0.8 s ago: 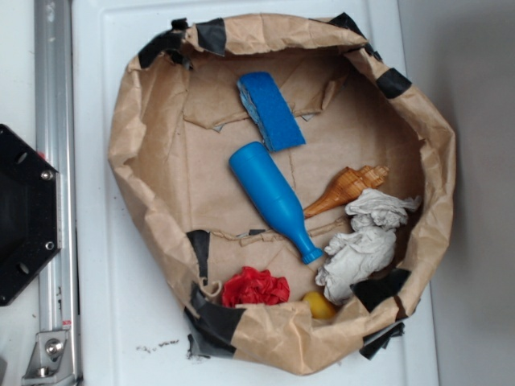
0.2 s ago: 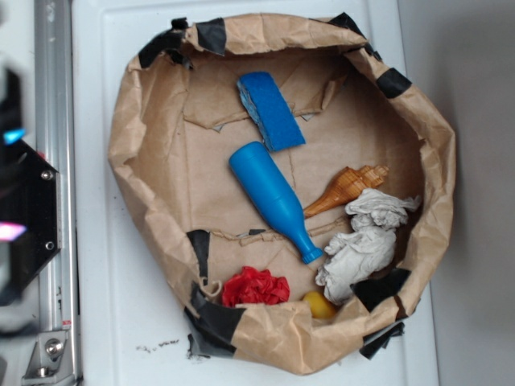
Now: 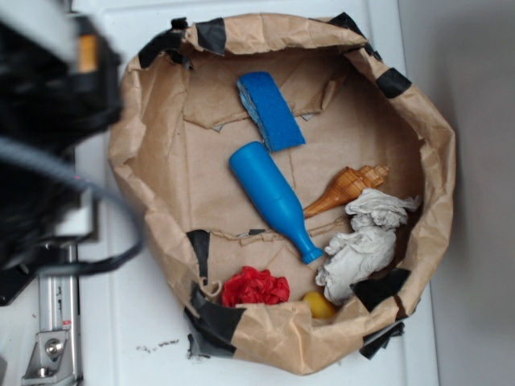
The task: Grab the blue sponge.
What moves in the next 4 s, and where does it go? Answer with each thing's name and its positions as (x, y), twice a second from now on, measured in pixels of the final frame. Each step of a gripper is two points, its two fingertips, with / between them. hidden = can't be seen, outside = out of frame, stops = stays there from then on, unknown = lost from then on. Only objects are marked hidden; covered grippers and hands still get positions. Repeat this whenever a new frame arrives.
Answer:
blue sponge: (270, 111) (270, 111) hidden hidden hidden hidden hidden (272, 108) (290, 95)
robot's right gripper: (95, 76)/(104, 187) (227, 67)/(206, 157) (291, 91)/(236, 153) (285, 104)/(226, 144) (286, 97)/(231, 136) (273, 65)/(223, 110) (258, 67)/(225, 101) (252, 76)/(227, 104) (254, 69)/(241, 113)

